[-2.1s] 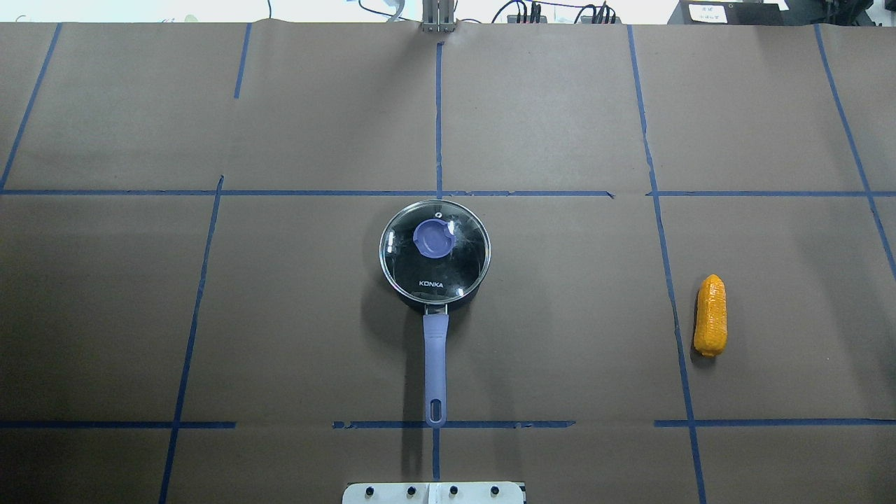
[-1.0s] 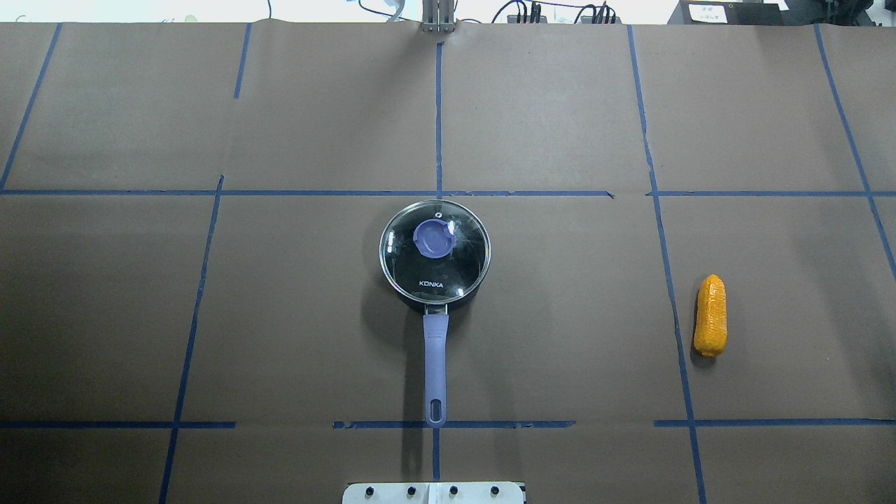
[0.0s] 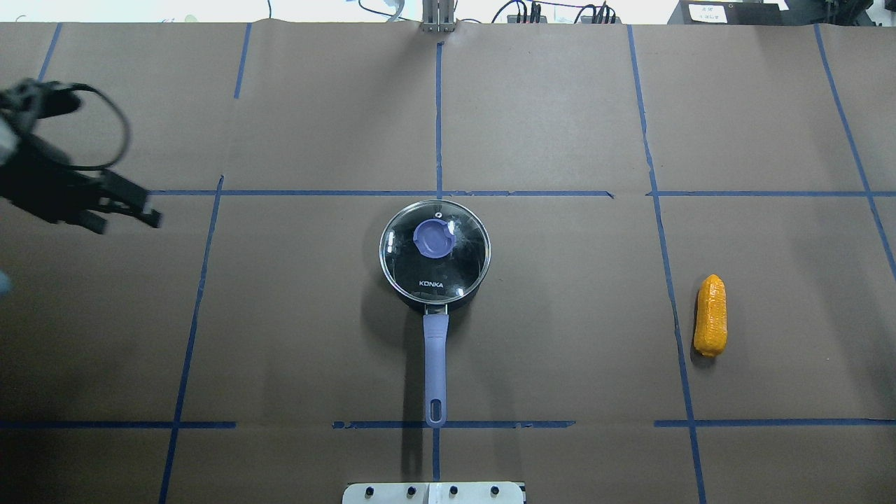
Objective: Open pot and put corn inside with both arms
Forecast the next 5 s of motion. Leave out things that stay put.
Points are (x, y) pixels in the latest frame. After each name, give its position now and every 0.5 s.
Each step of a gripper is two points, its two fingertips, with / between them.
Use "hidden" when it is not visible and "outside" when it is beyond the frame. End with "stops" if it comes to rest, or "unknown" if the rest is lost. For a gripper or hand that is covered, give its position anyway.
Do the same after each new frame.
glass lid with blue knob: (435, 251) (435, 251) (435, 251) (435, 251) (435, 251) (435, 250) (403, 244) (329, 232) (260, 243) (247, 268) (250, 272)
robot's left gripper: (106, 228)/(157, 223) (304, 266)/(364, 260) (390, 259)/(450, 257) (406, 248)/(464, 247) (408, 246)/(463, 244) (410, 246)/(457, 245) (413, 235)/(454, 233) (328, 214)/(372, 213) (228, 237)/(270, 240) (221, 263)/(261, 265) (223, 265)/(261, 267)

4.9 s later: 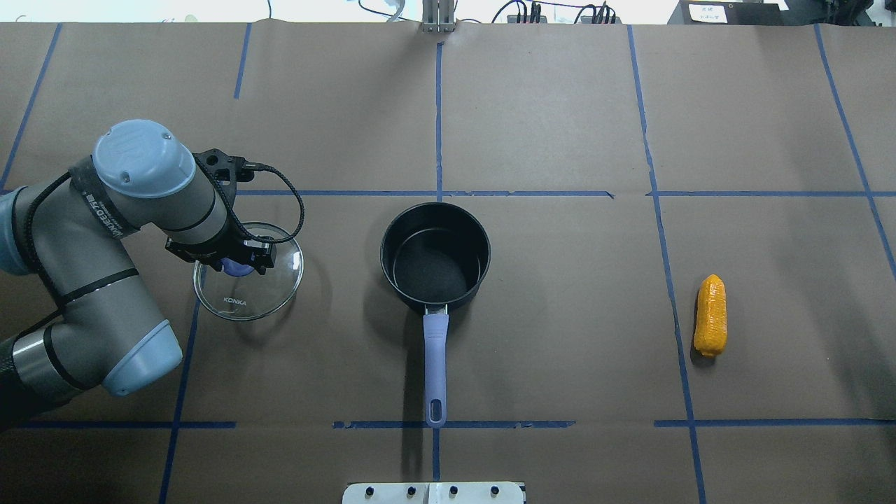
yellow corn cob: (711, 315) (711, 315) (711, 315) (711, 315) (711, 315) (706, 315) (703, 315) (628, 293) (529, 270) (454, 261) (438, 263)
robot's left gripper: (223, 264)/(261, 267) (222, 264)/(261, 267) (201, 263)/(256, 266) (136, 241)/(194, 243) (72, 221)/(133, 227) (70, 220)/(130, 226) (68, 220)/(128, 225) (57, 220)/(118, 225) stops
robot's right gripper: outside (848, 249)/(895, 247) (800, 250)/(847, 252) (731, 264)/(778, 273) (700, 290)/(748, 303) (688, 306)/(732, 318) (694, 311)/(714, 317) (646, 291)/(665, 299) (483, 249)/(504, 261) (440, 245)/(460, 257) (430, 239)/(455, 254)

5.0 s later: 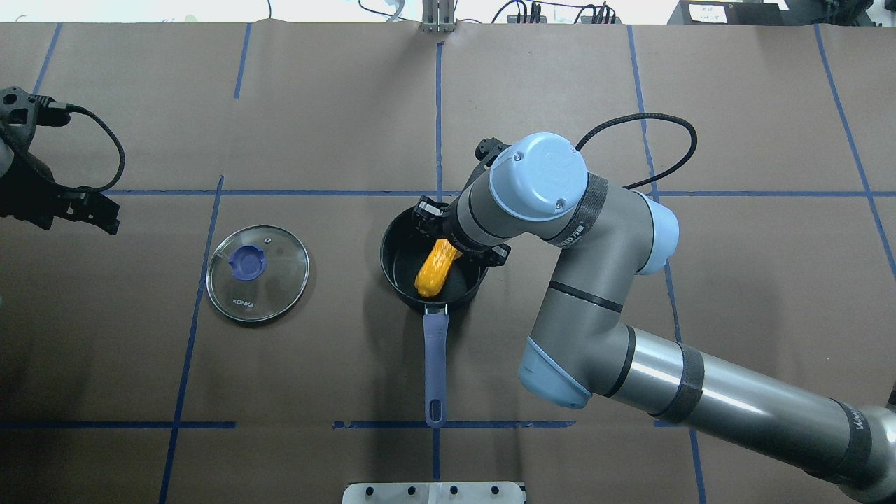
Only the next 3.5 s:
robot's left gripper: (51, 222)/(113, 227) (45, 220)/(107, 228) outside/(43, 211) outside outside outside outside outside
robot's right gripper: (430, 239)/(455, 254) (461, 210)/(511, 238) (674, 171)/(724, 188) (880, 198)/outside outside outside outside outside

